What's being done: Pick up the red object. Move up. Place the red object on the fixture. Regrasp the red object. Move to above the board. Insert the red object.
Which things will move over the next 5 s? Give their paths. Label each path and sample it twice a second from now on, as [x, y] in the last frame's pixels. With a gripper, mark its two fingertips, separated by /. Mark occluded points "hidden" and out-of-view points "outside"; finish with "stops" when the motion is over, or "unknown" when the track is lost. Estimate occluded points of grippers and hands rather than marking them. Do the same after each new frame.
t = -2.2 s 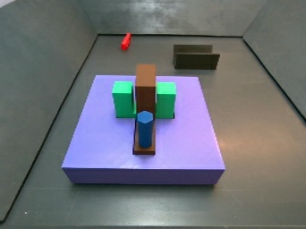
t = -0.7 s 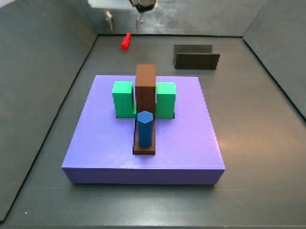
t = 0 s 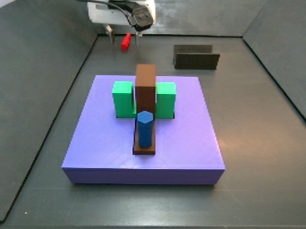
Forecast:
red peg: [126, 42] [126, 42] [126, 42] [124, 43] [122, 43] [121, 41] [118, 30] [122, 22] [132, 17] [143, 11] [154, 4]
gripper: [136, 44]/[113, 42] [136, 48]/[113, 46] [132, 48]/[117, 46] [128, 49]/[117, 48] [126, 48]/[116, 47] [124, 46]/[114, 45] [122, 29]/[111, 29] [126, 26]/[115, 25] [137, 23]/[125, 22] [148, 15]/[135, 14] [159, 1]/outside

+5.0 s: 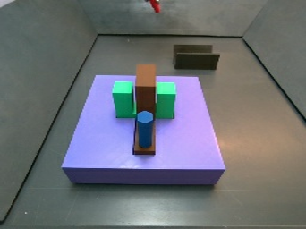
red peg: [154, 4] [163, 10] [173, 21] [182, 29] [191, 34] [198, 41] [202, 48] stops
gripper: [159, 1]/outside [168, 10]/[154, 8] [179, 23]/[165, 21] [188, 30]/[174, 30] [200, 31]/[185, 31] [209, 41]/[195, 41] [211, 46]/[198, 47] [212, 48]/[198, 49] [222, 48]/[191, 49] [225, 39]/[194, 39] [226, 33]/[195, 33]

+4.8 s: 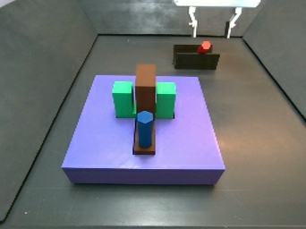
red peg: [203, 50] [203, 50] [203, 50] [203, 50] [203, 50] [203, 50] [203, 50] [202, 50] [201, 50] [198, 50] [202, 28]
gripper: [226, 36]/[195, 36] [225, 35]/[194, 35] [226, 33]/[194, 35] [223, 33]/[192, 37] [219, 39]/[188, 43] [222, 43]/[190, 46] [220, 47]/[189, 50] [210, 48]/[197, 49] [205, 46]/[192, 47] [205, 48]/[191, 49] [208, 40]/[193, 42]

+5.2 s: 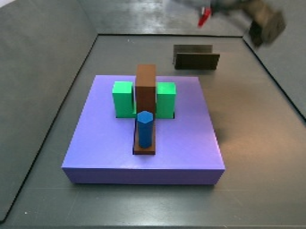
red peg: [205, 17] hidden hidden hidden hidden hidden [145, 24] [148, 45] [149, 55] [148, 58] [147, 60]
gripper: [212, 16]/[197, 18] outside outside outside outside outside [154, 11]/[131, 10] [161, 35]/[139, 35] [159, 48]/[139, 48] [158, 49]/[138, 49] [156, 52]/[136, 51]

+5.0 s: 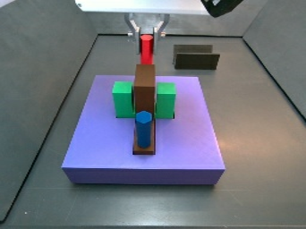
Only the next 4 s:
red peg: [147, 60] [146, 66] [147, 71] [148, 72] [148, 72] [149, 72] [148, 72] [148, 72] [147, 77]
gripper: [156, 52]/[136, 51] [155, 58]/[135, 58] [157, 65]/[138, 65] [158, 65]/[139, 66] [158, 63]/[139, 63] [158, 66]/[139, 66] [158, 64]/[139, 64] [158, 64]/[139, 64] [156, 70]/[137, 69]

